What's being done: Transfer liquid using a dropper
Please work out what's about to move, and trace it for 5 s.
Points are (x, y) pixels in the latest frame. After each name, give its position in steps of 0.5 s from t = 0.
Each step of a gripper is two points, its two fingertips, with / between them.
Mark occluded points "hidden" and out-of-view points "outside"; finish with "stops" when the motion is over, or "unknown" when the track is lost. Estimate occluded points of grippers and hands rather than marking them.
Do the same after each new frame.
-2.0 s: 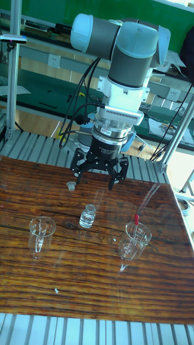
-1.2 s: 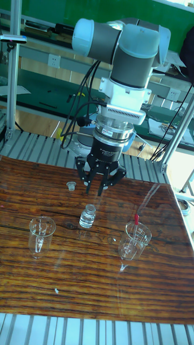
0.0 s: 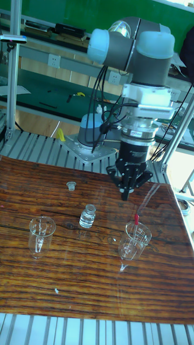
black two-finger gripper: (123, 200)/(126, 200) (132, 198)/(135, 198) (139, 199)/(142, 199) (138, 205)/(149, 204) (137, 210)/(156, 209) (132, 211)/(153, 211) (128, 212)/(148, 213) stops

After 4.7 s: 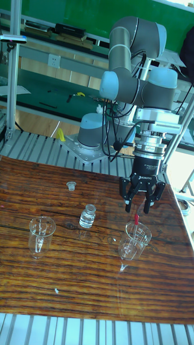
black two-finger gripper: (128, 212)/(146, 213) (129, 212)/(148, 213) (130, 212)/(149, 212) (131, 213)/(150, 213) (129, 220)/(148, 220) (128, 222)/(146, 222) (129, 220)/(145, 220) (131, 220)/(146, 221) (130, 221)/(144, 221) (130, 221)/(143, 222) (130, 222)/(143, 222)

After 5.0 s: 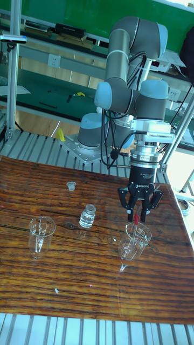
glass dropper with red bulb: (135, 232) (135, 232) (135, 232) (135, 232) (135, 232) (135, 232) (136, 232) (138, 232) (140, 231) (142, 222) (144, 213)
black two-finger gripper: (130, 222)/(143, 222) (131, 222)/(142, 222) (132, 222)/(142, 222) (132, 222)/(141, 222) (132, 222)/(141, 223) (133, 222)/(140, 223) (135, 222)/(141, 223) (138, 222)/(142, 223) (141, 220)/(144, 221) (144, 211)/(147, 212) (147, 202)/(150, 202)

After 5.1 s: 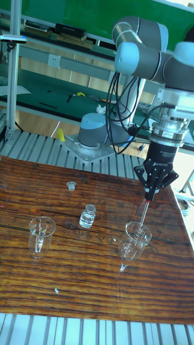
glass dropper with red bulb: (145, 212) (135, 202) (125, 193) (116, 185) (106, 184) (102, 186) (101, 188) (99, 190) (98, 191) (97, 192) (97, 193)
black two-finger gripper: (147, 200)/(151, 200) (137, 191)/(141, 191) (127, 182)/(131, 182) (118, 174)/(121, 175) (109, 173)/(112, 174) (106, 175)/(108, 176) (104, 177)/(106, 178) (102, 180)/(104, 180) (101, 181)/(104, 181) (100, 182)/(103, 182) (100, 184)/(103, 184)

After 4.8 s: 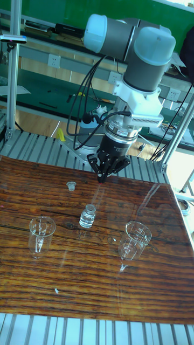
glass dropper with red bulb: (97, 192) (96, 194) (96, 196) (96, 199) (95, 200) (93, 203) (93, 205) (93, 206) (94, 206) (93, 206) (91, 206)
black two-finger gripper: (100, 183)/(103, 183) (99, 185)/(102, 186) (99, 188)/(102, 188) (99, 191)/(102, 191) (97, 193)/(100, 193) (95, 196)/(99, 196) (95, 199)/(99, 199) (96, 199)/(99, 199) (96, 200)/(99, 200) (95, 200)/(102, 199) (93, 200)/(105, 199)

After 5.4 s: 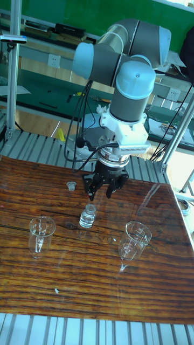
black two-finger gripper: (92, 200)/(109, 198) (90, 198)/(107, 196) (88, 196)/(104, 194) (86, 194)/(101, 193) (87, 194)/(100, 193) (88, 194)/(99, 193) (90, 194)/(99, 193) (91, 193)/(99, 193) (91, 194)/(98, 194) (92, 194)/(98, 194) (93, 194)/(97, 194)

